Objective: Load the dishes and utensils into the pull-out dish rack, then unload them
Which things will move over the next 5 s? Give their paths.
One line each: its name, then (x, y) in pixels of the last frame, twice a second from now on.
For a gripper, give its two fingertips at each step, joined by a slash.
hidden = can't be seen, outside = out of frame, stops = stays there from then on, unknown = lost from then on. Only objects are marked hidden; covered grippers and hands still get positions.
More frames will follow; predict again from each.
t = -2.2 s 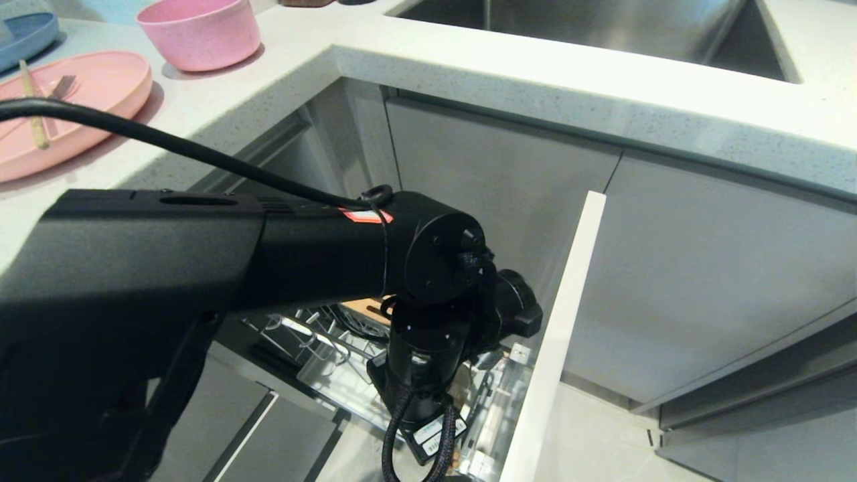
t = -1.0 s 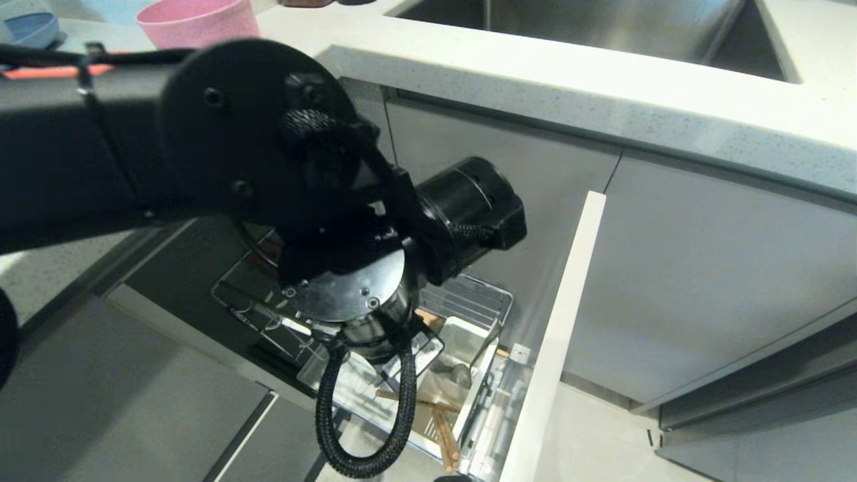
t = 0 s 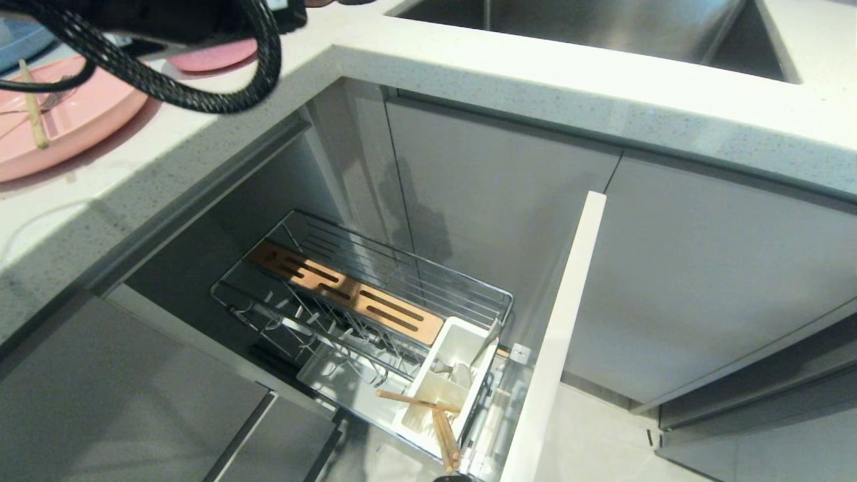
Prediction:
black robot gripper: (303, 19)/(221, 5) outside outside outside outside outside (71, 103)/(0, 134) (93, 106)/(0, 148) (84, 116)/(14, 150) (54, 99)/(12, 120) (21, 70)/(2, 79)

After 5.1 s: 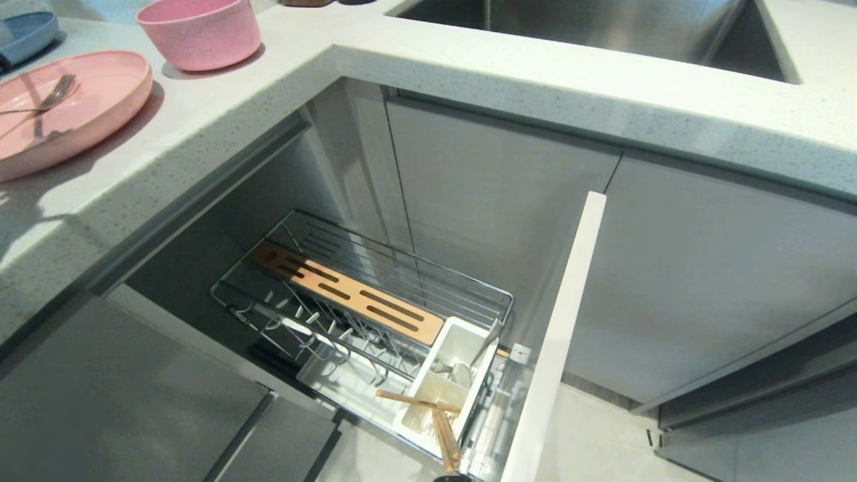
wooden chopstick: hidden hidden hidden (103, 38) (174, 179) (245, 320) (310, 394) (355, 409) (383, 419) (400, 420) (409, 418)
black robot gripper: (12, 63)/(0, 68) (46, 61)/(35, 54) (79, 59)/(70, 40) (119, 84)/(110, 56) (183, 218)/(174, 195) (247, 353)/(237, 334) (305, 421)/(296, 406) (349, 432)/(340, 419) (378, 440)/(370, 428) (397, 438)/(389, 426) (409, 433)/(401, 423)

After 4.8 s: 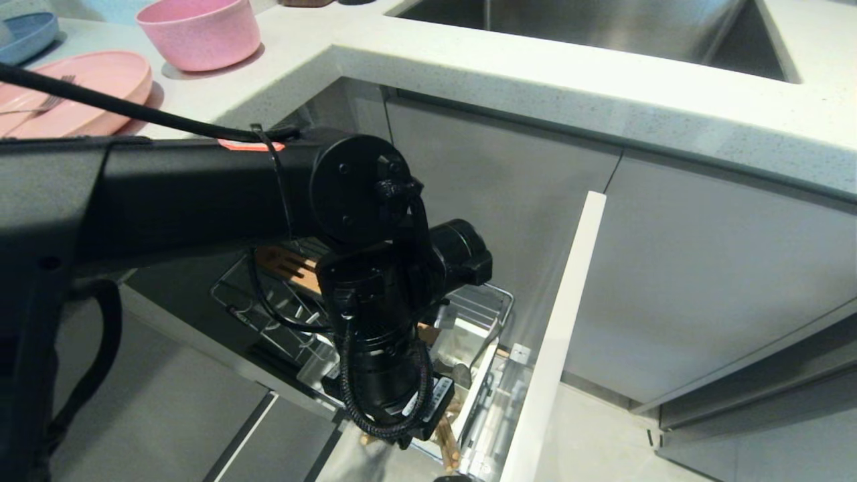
wooden chopstick: (406, 419) (414, 418) (421, 417) (420, 414) (409, 407) (400, 403) (398, 402) (398, 402) (398, 402) (398, 402) (406, 406)
black robot gripper: (406, 434)/(398, 423) (413, 432)/(405, 422) (420, 430)/(412, 421) (437, 446)/(399, 413) (444, 445)/(378, 396) (452, 414)/(373, 369) (445, 371)/(362, 338) (448, 339)/(365, 320) (472, 340)/(383, 328) (488, 352)/(395, 347) (501, 369)/(406, 361)

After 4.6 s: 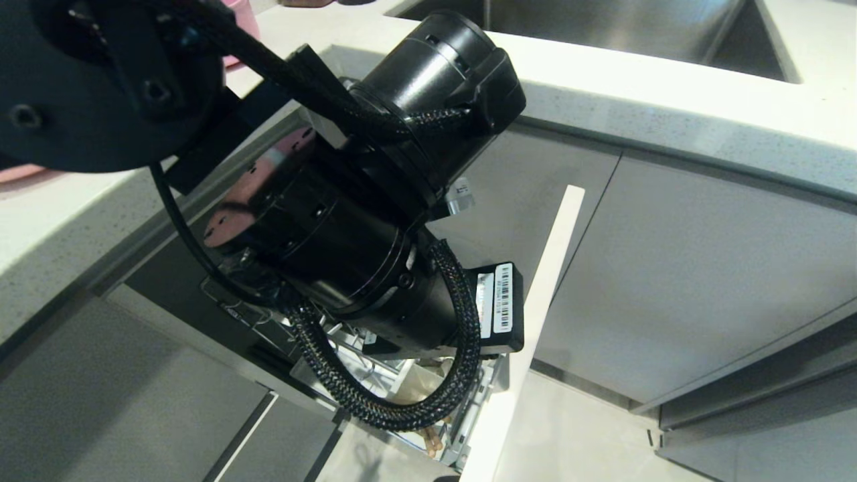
wooden chopstick: (398, 402) (409, 408) (415, 411) stops
black robot gripper: (491, 355)/(398, 351) (503, 372)/(408, 363) (510, 383)/(413, 371) (500, 372)/(404, 361) (474, 348)/(383, 329) (430, 283)/(344, 274) (319, 147)/(241, 145) (145, 20)/(71, 14) outside outside outside

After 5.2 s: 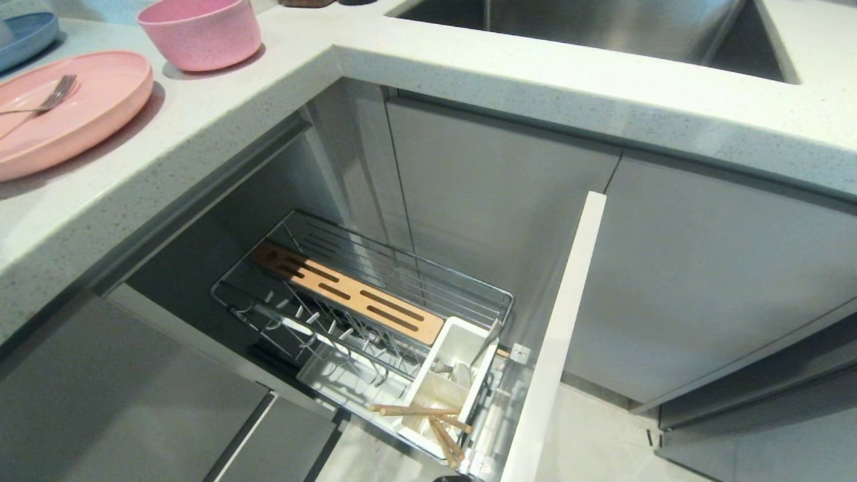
black robot gripper: outside outside outside (12, 100)/(0, 145) (21, 105)/(0, 153) (31, 111)/(0, 162) (34, 114)/(0, 161) (35, 119)/(0, 157) (25, 124)/(5, 144) (14, 124)/(7, 131) (2, 110)/(1, 118)

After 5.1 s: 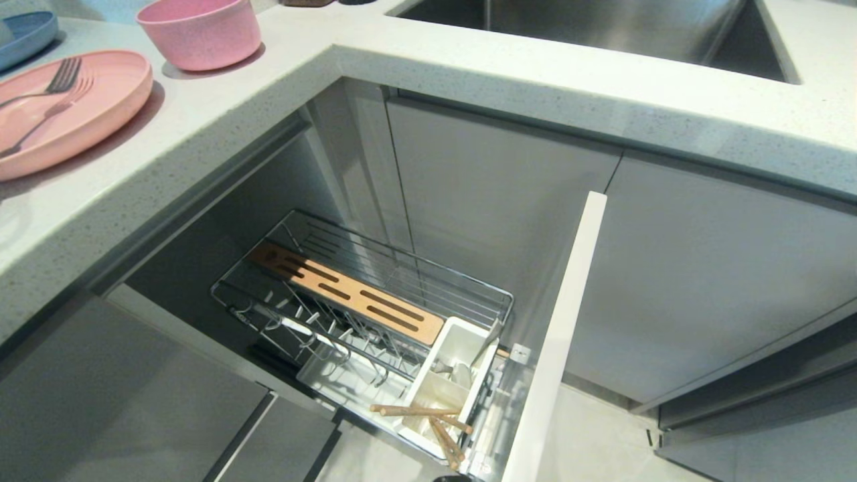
metal fork: (19, 98) (8, 12) hidden (77, 52) (144, 210) (217, 300) (262, 322) (306, 343) (348, 363) (383, 380) (406, 385)
black robot gripper: (0, 108)/(0, 116) outside outside (37, 87)/(29, 75) (152, 221)/(147, 208) (241, 299)/(240, 288) (285, 318)/(281, 307) (328, 337)/(322, 327) (369, 357)/(360, 347) (400, 381)/(392, 369) (421, 385)/(412, 374)

